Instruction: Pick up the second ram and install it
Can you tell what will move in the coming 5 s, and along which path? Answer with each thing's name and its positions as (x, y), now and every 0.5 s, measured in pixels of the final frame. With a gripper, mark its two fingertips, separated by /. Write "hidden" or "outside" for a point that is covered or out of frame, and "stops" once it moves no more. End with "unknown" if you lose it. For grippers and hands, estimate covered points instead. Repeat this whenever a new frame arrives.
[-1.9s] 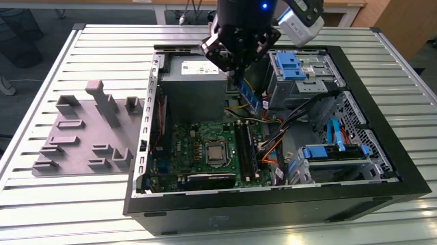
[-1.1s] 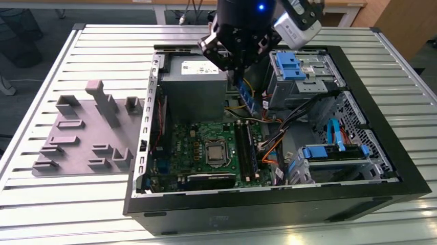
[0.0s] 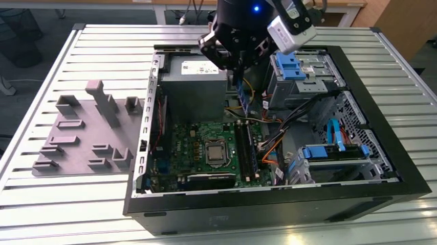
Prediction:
blue RAM stick: (240, 84) (241, 85) (241, 85) (241, 86) (241, 87) (242, 88) (243, 89) (243, 90) (243, 92) stops
gripper: (237, 87)/(234, 87) (237, 87)/(235, 87) (237, 87)/(235, 87) (238, 88)/(236, 88) (240, 88)/(237, 88) (241, 89)/(239, 89) (242, 90)/(240, 90) (242, 91)/(240, 91) stops

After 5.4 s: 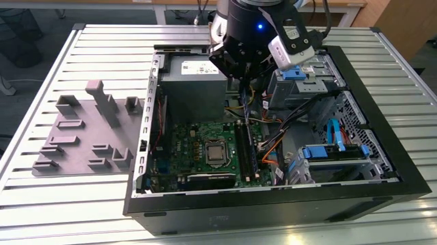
blue RAM stick: (244, 96) (244, 98) (244, 99) (244, 100) (246, 103) (247, 105) (249, 108) (250, 111) (250, 113) (249, 115) (249, 118)
gripper: (243, 95)/(241, 95) (244, 96)/(241, 96) (244, 97)/(242, 97) (244, 98)/(242, 98) (244, 99)/(242, 99) (247, 101)/(245, 101) (248, 103)/(246, 103) (249, 105)/(246, 105) (248, 108)/(246, 108) (247, 110)/(245, 110) (247, 112)/(245, 112)

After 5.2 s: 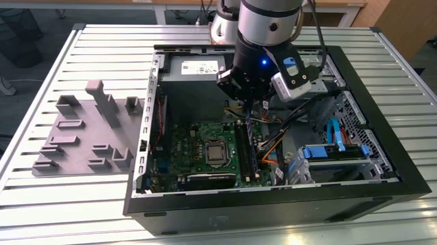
blue RAM stick: (249, 118) (249, 121) (249, 122) (248, 125) (248, 128) (247, 130) (247, 131) (247, 132) stops
gripper: (247, 113)/(245, 113) (247, 114)/(245, 114) (247, 116)/(245, 116) (247, 119)/(245, 119) (246, 121)/(244, 121) (246, 124)/(244, 124) (246, 126)/(244, 126) (246, 126)/(244, 126) (245, 127)/(244, 127) stops

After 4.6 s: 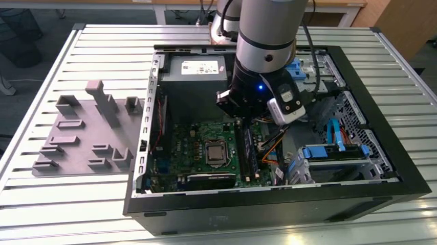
gripper: (245, 128)/(243, 128) (245, 130)/(243, 130) (245, 130)/(243, 130) (245, 130)/(243, 130) (244, 131)/(242, 131) (244, 132)/(242, 132) (244, 133)/(242, 133) (244, 133)/(242, 133) (244, 133)/(242, 133) (244, 135)/(242, 135) (243, 137)/(242, 137)

